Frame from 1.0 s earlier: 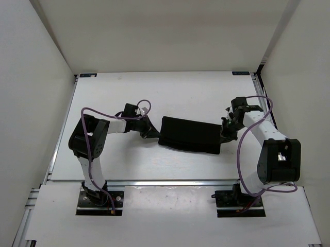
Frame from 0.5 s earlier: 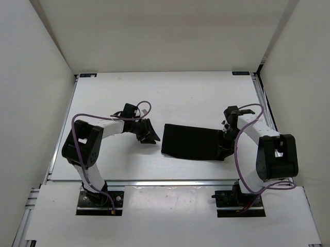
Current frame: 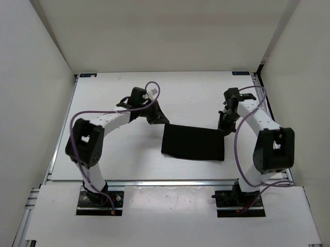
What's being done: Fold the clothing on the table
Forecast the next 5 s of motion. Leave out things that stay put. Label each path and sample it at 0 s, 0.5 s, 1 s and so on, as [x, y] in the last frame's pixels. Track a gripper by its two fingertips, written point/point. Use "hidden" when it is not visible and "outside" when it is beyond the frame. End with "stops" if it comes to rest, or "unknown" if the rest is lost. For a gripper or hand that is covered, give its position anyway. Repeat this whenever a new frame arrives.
black cloth: [193, 142] [187, 140] [180, 138] [177, 137] [177, 138] [177, 139] [180, 139] [180, 134] [173, 132] [168, 135] [165, 136]
robot's left gripper: [169, 123]/[169, 123] [163, 140]/[163, 140] [153, 136]/[153, 136] [153, 137]/[153, 137] [153, 138]/[153, 138] [151, 131]/[151, 131] [145, 138]/[145, 138] [154, 140]/[154, 140] [154, 140]/[154, 140] [152, 139]/[152, 139] [151, 140]/[151, 140]
robot's right gripper: [218, 138]/[218, 138] [212, 138]/[212, 138] [197, 123]/[203, 124] [207, 135]/[213, 138] [200, 131]/[205, 136] [203, 139]/[203, 139] [203, 140]/[203, 140] [200, 126]/[200, 126] [174, 129]/[174, 129] [164, 131]/[164, 131] [155, 132]/[159, 133]

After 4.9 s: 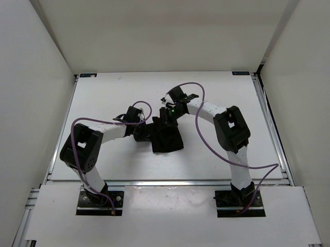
black cloth: [166, 136] [164, 136] [162, 138] [160, 140] [159, 141] [157, 142] [154, 144] [157, 142] [167, 137] [177, 132] [184, 128]
robot's left gripper: [151, 140]/[151, 140] [144, 136]/[144, 136] [144, 132]/[144, 132] [147, 131]/[147, 131] [159, 131]/[159, 131] [150, 143]/[150, 143] [150, 145]/[150, 145] [146, 128]/[146, 128] [143, 136]/[143, 136] [143, 135]/[147, 131] [136, 143]/[144, 140]
robot's right gripper: [157, 132]/[160, 133] [165, 119]/[165, 119] [159, 136]/[159, 136] [152, 144]/[152, 144] [171, 123]/[171, 123] [181, 133]/[181, 133] [179, 131]/[179, 131] [160, 139]/[161, 139] [168, 133]/[169, 134] [189, 123]/[194, 123] [212, 133]/[226, 138]

